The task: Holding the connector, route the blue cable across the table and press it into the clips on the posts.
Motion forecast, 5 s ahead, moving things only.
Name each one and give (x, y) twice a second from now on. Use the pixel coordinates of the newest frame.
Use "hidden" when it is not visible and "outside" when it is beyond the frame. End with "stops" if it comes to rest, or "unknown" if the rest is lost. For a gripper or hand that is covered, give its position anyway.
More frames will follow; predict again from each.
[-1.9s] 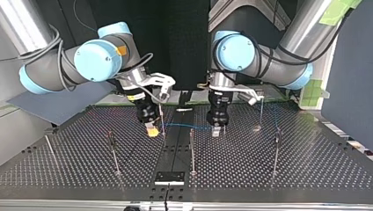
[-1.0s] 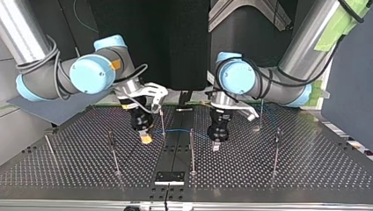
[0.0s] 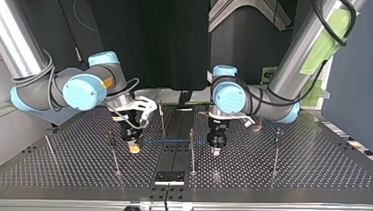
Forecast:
blue cable: (217, 124) (213, 124) (211, 124) stops
small cable connector: (140, 143) (131, 145) stops
robot's left gripper: (215, 153) (212, 135) (210, 123) (201, 120) (184, 117) (169, 113) (164, 126) (171, 136) (170, 142) (168, 153) (169, 148)
robot's right gripper: (138, 144) (128, 146) stops

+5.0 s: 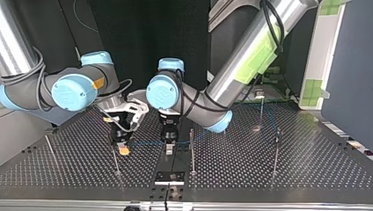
blue cable: (210, 124) (210, 124) (210, 122) (211, 119) (211, 118) (211, 116) (211, 114) (210, 112) (210, 111) (210, 113) (209, 114)
small cable connector: (129, 144) (129, 144) (134, 140) (137, 129) (139, 115) (140, 105) (141, 99) (144, 93) (145, 92) (145, 93) (141, 97)
robot's left gripper: (169, 148) (170, 149) (177, 139) (173, 135) (181, 131) (180, 121) (181, 107) (186, 92) (187, 86) (183, 92) (177, 100)
robot's right gripper: (128, 145) (128, 145) (132, 142) (135, 130) (137, 115) (138, 106) (140, 100) (141, 96) (144, 93) (143, 95) (140, 99)

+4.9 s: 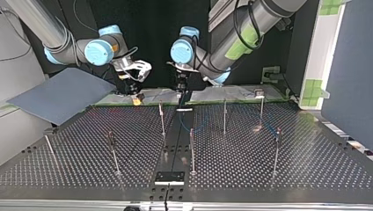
small cable connector: (141, 97) (140, 100) (134, 105) (129, 110) (126, 110) (124, 111) (119, 111) (115, 111) stops
robot's left gripper: (178, 97) (176, 106) (174, 112) (179, 120) (180, 121) (178, 114) (169, 103) (155, 97) (146, 91) (143, 101) (140, 105)
robot's right gripper: (139, 99) (139, 101) (135, 105) (128, 111) (126, 111) (124, 112) (119, 112) (114, 112) stops

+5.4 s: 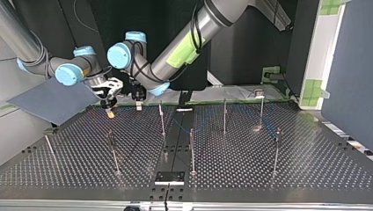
blue cable: (203, 118) (203, 118) (203, 118) (203, 118) (203, 118) (202, 118) (200, 118) (197, 119) (192, 120) (190, 120) (188, 121)
small cable connector: (115, 110) (115, 110) (115, 110) (115, 110) (115, 111) (114, 111) (110, 115) (103, 120) (93, 125) (89, 129) (84, 133)
robot's left gripper: (140, 106) (142, 106) (144, 115) (149, 114) (147, 115) (148, 113) (145, 113) (147, 110) (136, 126) (136, 133) (127, 133)
robot's right gripper: (115, 112) (115, 112) (115, 112) (115, 111) (117, 111) (118, 110) (110, 117) (102, 124) (92, 128) (87, 133) (85, 134)

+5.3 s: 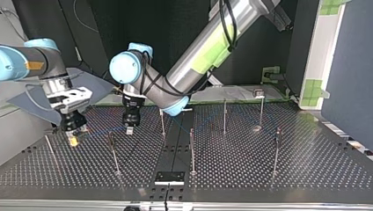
robot's left gripper: (129, 133) (128, 135) (126, 126) (126, 130) (126, 139) (133, 143) (136, 131) (136, 123) (128, 115) (125, 113) (132, 112)

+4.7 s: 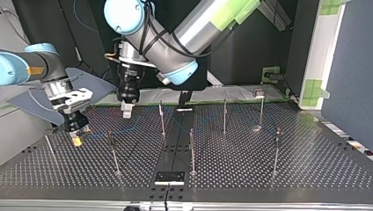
robot's left gripper: (125, 113) (137, 108) (147, 89) (166, 79) (183, 78) (189, 76) (189, 72) stops

